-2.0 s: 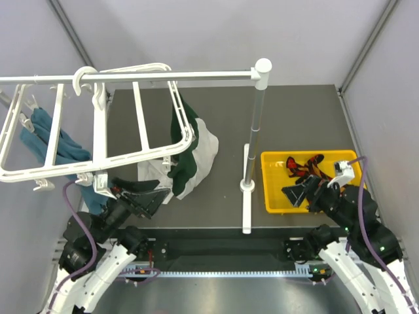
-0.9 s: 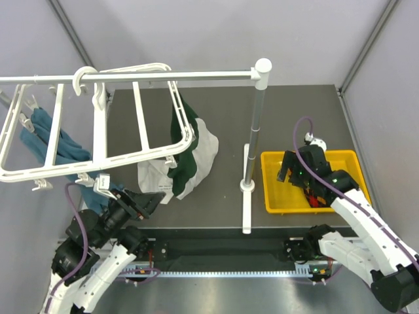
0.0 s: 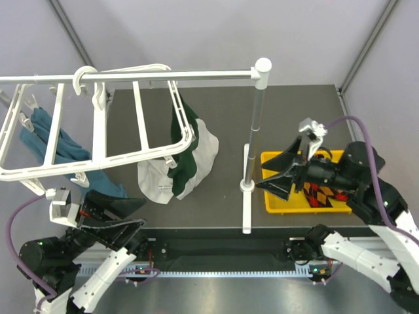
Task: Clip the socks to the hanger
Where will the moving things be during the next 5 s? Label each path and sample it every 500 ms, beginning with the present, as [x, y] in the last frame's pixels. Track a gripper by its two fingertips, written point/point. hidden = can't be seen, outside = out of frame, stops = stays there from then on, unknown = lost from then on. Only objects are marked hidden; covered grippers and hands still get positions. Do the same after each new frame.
teal garment: [68, 157] [68, 156] [67, 156] [65, 154] [65, 155] [65, 156] [65, 155] [65, 154] [65, 154] [65, 152] [63, 149]
robot's left gripper: [145, 197]/[146, 216] [140, 184]/[141, 202] [139, 169]/[140, 186] [145, 161]/[145, 177] [151, 156]/[151, 170] [155, 155]/[155, 167] [155, 156]/[153, 169] [159, 163]/[157, 181] [160, 163]/[161, 181] [147, 175]/[148, 195] [129, 175]/[137, 192]
robot's right gripper: [254, 182]/[260, 165] [189, 196]/[195, 174] [169, 177]/[176, 160] [163, 172]/[167, 161] [164, 167]/[165, 166] [166, 182]/[173, 165] [169, 177]/[174, 161] [164, 180]/[166, 168] [158, 176]/[161, 166] [160, 169]/[161, 165] [163, 170]/[164, 167]

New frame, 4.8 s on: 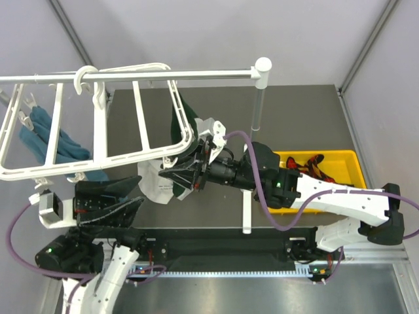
white clip hanger: [97, 122] [98, 119] [99, 111] [101, 100] [102, 96] [104, 96] [106, 96] [103, 96] [104, 96] stops
teal garment: [64, 150] [61, 147] [63, 137] [67, 122] [68, 117] [71, 117] [77, 114] [77, 113] [78, 113] [81, 113] [83, 114]
green and white garment: [181, 159] [181, 159] [182, 156] [183, 151] stops
metal clothes rack: [160, 114] [160, 112] [160, 110] [159, 108] [158, 107] stops
robot's left gripper: [140, 174]/[144, 192] [130, 172]/[137, 185] [157, 156]/[161, 163] [161, 153]/[166, 161] [161, 154]/[166, 160] [156, 154]/[162, 161] [156, 153]/[161, 158] [158, 154]/[158, 154] stops
robot's right gripper: [161, 171]/[162, 168] [167, 168]/[168, 165] [172, 166]/[173, 164] [166, 171]/[168, 168] [166, 172]/[167, 169] [165, 174]/[167, 171] [160, 176]/[161, 173] [157, 176]/[158, 173] [169, 199]/[173, 182] [168, 193]/[170, 177] [166, 181]/[168, 169]

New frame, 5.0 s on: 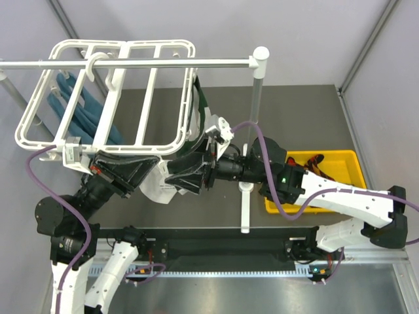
white clip hanger: [107, 97] [107, 96] [108, 96] [91, 108] [96, 109] [104, 107] [111, 105] [107, 105] [107, 105] [105, 107] [101, 112]
teal garment: [83, 114] [84, 114] [85, 114] [76, 123] [72, 129] [77, 123] [82, 117] [79, 119] [80, 122] [79, 125] [77, 132]
robot's left gripper: [158, 153]/[158, 153] [158, 154]/[158, 154] [155, 152]/[156, 155] [150, 154]/[155, 168] [156, 150]/[161, 166] [156, 146]/[160, 161] [158, 146]/[160, 152] [153, 145]/[154, 153] [153, 145]/[154, 151] [152, 144]/[153, 148] [149, 160]/[152, 166]
robot's right gripper: [166, 179]/[168, 167] [161, 180]/[162, 171] [158, 174]/[158, 174] [159, 169]/[159, 169] [159, 170]/[159, 169] [158, 171]/[158, 170] [154, 167]/[154, 166] [153, 168]/[153, 167] [151, 166]/[151, 166] [154, 178]/[157, 167] [163, 175]/[167, 160]

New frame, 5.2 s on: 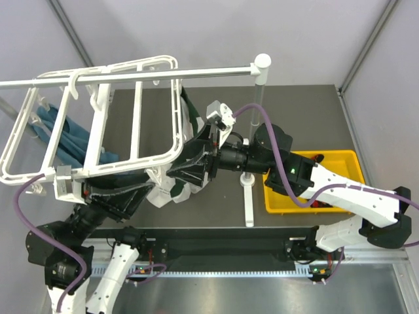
white clip hanger: [95, 119] [89, 116] [89, 115] [89, 116] [89, 116] [89, 116] [89, 116] [99, 112] [109, 108] [119, 104] [127, 101]
teal garment: [73, 140] [76, 143] [76, 141] [76, 141] [76, 141] [76, 141] [75, 141] [84, 135] [94, 129] [104, 122] [113, 117]
green and white garment: [183, 156] [182, 158] [182, 158] [182, 158] [182, 158] [182, 158] [182, 158] [185, 159] [188, 160] [191, 161] [194, 162]
metal clothes rack: [160, 114] [160, 110] [160, 109] [160, 110] [160, 110] [160, 110] [160, 110] [160, 109] [160, 107] stops
robot's left gripper: [149, 171]/[153, 179] [135, 185]/[140, 203] [125, 169]/[130, 184] [127, 162]/[133, 175] [122, 162]/[128, 174] [125, 162]/[132, 176] [132, 161]/[139, 176] [144, 154]/[149, 165] [146, 155]/[147, 156] [148, 155]/[148, 156] [151, 159]/[151, 160]
robot's right gripper: [168, 172]/[171, 156] [167, 178]/[169, 158] [160, 179]/[162, 160] [154, 176]/[157, 160] [149, 176]/[151, 165] [149, 173]/[149, 170] [149, 179]/[149, 176] [146, 180]/[146, 177] [145, 180]/[145, 177] [167, 183]/[175, 163] [261, 171]/[280, 164]

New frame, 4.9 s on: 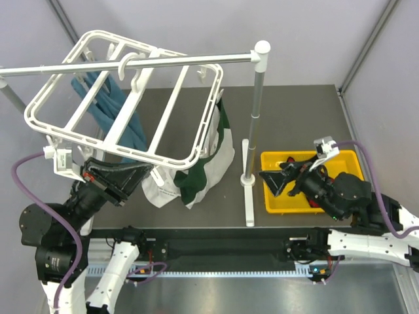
white clip hanger: [128, 101] [123, 103] [121, 103] [118, 102] [116, 101] stops
red and black argyle sock: [307, 183] [307, 183] [307, 183] [309, 185] [306, 179] [298, 166] [296, 162] [293, 174] [291, 181] stops
teal garment: [113, 116] [109, 118] [107, 117] [102, 118] [99, 118] stops
robot's right gripper: [259, 171]/[278, 164] [252, 156]/[278, 155] [273, 155]/[288, 156] [299, 160]/[314, 166] [288, 167]/[301, 171] [290, 161]/[291, 161] [288, 143]/[289, 144] [288, 157]/[291, 158] [278, 156]/[298, 165] [299, 164]/[307, 180] [296, 176]/[302, 191]

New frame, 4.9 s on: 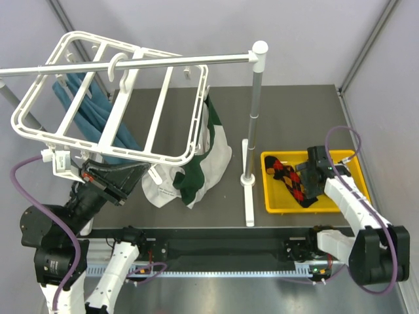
red and black argyle sock: [291, 181] [290, 176] [290, 171] [291, 171] [288, 167] [287, 167] [283, 173] [259, 194] [208, 242] [187, 252] [176, 223]
robot's right gripper: [299, 172]/[305, 189] [293, 179]/[293, 179] [302, 167]/[303, 168] [294, 163]/[310, 179] [293, 166]/[303, 182] [296, 173]/[297, 174] [298, 170]/[298, 170] [262, 198]/[262, 198] [221, 244]/[221, 244] [193, 243]/[193, 243] [181, 213]/[181, 213]

